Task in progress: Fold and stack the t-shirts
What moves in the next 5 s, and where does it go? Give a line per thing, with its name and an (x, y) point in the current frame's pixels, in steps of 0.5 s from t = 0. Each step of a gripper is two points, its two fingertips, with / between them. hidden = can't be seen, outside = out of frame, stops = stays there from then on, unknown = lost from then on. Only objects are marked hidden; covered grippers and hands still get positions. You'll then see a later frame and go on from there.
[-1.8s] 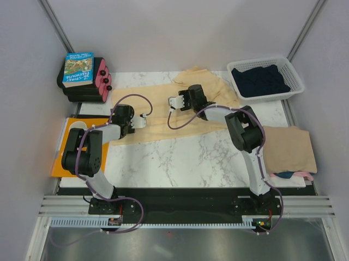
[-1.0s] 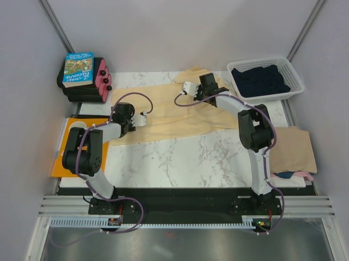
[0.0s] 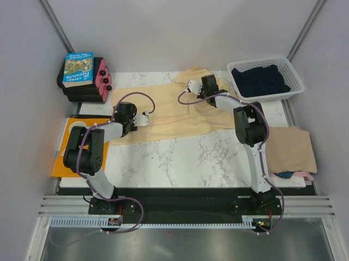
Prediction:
robot's right gripper: (212, 93)/(212, 93) (210, 91)/(210, 91) (209, 108)/(209, 108) (207, 105)/(207, 105) (205, 100)/(205, 100) (202, 98)/(202, 98) (202, 85)/(202, 85) (190, 100)/(192, 91) (188, 104)/(190, 97) (189, 101)/(189, 101) (187, 100)/(187, 100)

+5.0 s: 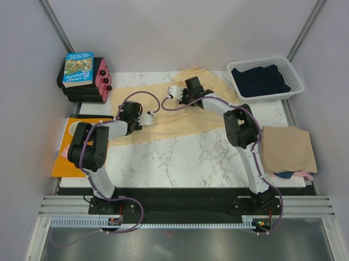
robot's left gripper: (123, 108)/(125, 123) (123, 108)/(125, 123) (124, 108)/(126, 123) (124, 108)/(126, 123) (122, 108)/(123, 117) (126, 133)/(126, 133) (126, 131)/(126, 131) (124, 132)/(124, 132) (122, 120)/(122, 123) (123, 137)/(121, 150) (124, 126)/(122, 138)
robot's right gripper: (187, 100)/(187, 100) (186, 95)/(186, 95) (184, 94)/(184, 94) (188, 101)/(191, 91) (225, 92)/(225, 92) (230, 116)/(230, 116) (231, 121)/(231, 121) (237, 121)/(238, 119) (233, 114)/(235, 106) (235, 140)/(233, 130) (231, 128)/(230, 119)

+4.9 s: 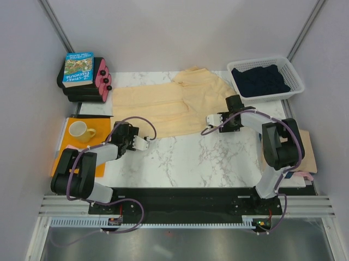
pale yellow t-shirt: (178, 108) (180, 110) (182, 119) (183, 132) stops
robot's left gripper: (123, 126)/(122, 138) (123, 140)/(123, 140) (120, 161)/(120, 161) (122, 160)/(118, 172) (124, 119)/(126, 137) (129, 102)/(132, 116) (122, 94)/(126, 106) (124, 104)/(128, 113) (118, 102)/(124, 110) (122, 106)/(124, 109) (124, 108)/(124, 108)
robot's right gripper: (231, 129)/(230, 120) (230, 125)/(230, 125) (241, 154)/(241, 154) (251, 168)/(244, 158) (225, 125)/(224, 114) (207, 99)/(211, 91) (206, 92)/(214, 86) (208, 89)/(217, 84) (208, 87)/(218, 83) (212, 86)/(221, 82) (213, 86)/(222, 82)

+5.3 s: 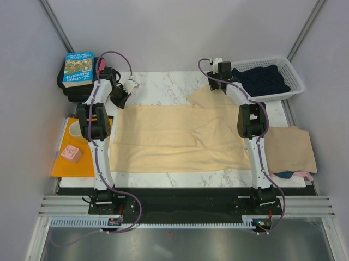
pale yellow t-shirt: (183, 134) (183, 134) (183, 134) (183, 134) (183, 134) (183, 133) (183, 133) (183, 138) (183, 141) (182, 143) (182, 145)
robot's left gripper: (124, 108)/(124, 108) (125, 109)/(125, 109) (127, 109)/(127, 109) (128, 109)/(128, 109) (128, 109)/(128, 109) (127, 101)/(127, 101) (128, 97)/(128, 97) (122, 108)/(122, 108) (121, 110)/(121, 110) (117, 116)/(117, 116) (117, 115)/(117, 115)
robot's right gripper: (211, 86)/(221, 83) (208, 89)/(217, 85) (209, 92)/(217, 89) (209, 95)/(213, 93) (213, 94)/(213, 94) (216, 93)/(216, 93) (221, 87)/(221, 87) (233, 105)/(233, 105) (244, 116)/(244, 116) (246, 120)/(246, 120) (247, 130)/(247, 130)

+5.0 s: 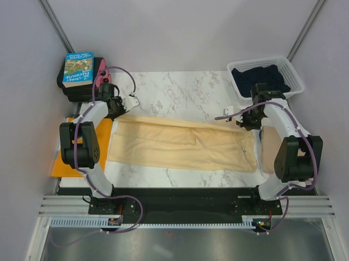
robot's left gripper: (117, 115)/(117, 115) (117, 119)/(117, 119) (115, 118)/(115, 118) (117, 121)/(117, 121) (120, 132)/(120, 132) (118, 130)/(118, 130) (115, 126)/(116, 135) (111, 108)/(115, 121) (119, 109)/(122, 122) (125, 110)/(128, 122) (130, 116)/(130, 119)
robot's right gripper: (247, 130)/(247, 130) (247, 141)/(247, 141) (247, 146)/(247, 146) (247, 148)/(247, 148) (245, 148)/(245, 148) (243, 148)/(243, 148) (248, 158)/(241, 149) (240, 150)/(236, 141) (223, 137)/(222, 131) (224, 134)/(224, 132) (226, 133)/(226, 131)

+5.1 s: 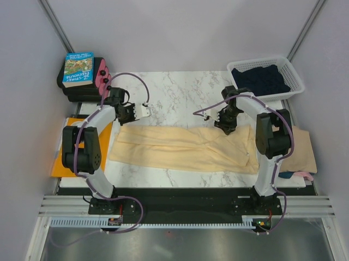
robot's left gripper: (130, 120)/(130, 120) (131, 123)/(131, 123) (132, 123)/(132, 123) (132, 123)/(132, 123) (132, 124)/(132, 124) (132, 124)/(132, 124) (132, 124)/(132, 124) (132, 124)/(132, 124) (132, 124)/(132, 124) (136, 126)/(136, 126) (135, 132)/(135, 132)
robot's right gripper: (226, 134)/(226, 131) (227, 137)/(226, 131) (222, 141)/(221, 136) (221, 139)/(221, 136) (221, 138)/(221, 137) (221, 138)/(221, 138) (218, 139)/(218, 139) (213, 153)/(213, 153) (215, 167)/(211, 160) (217, 144)/(217, 144) (216, 140)/(216, 140)

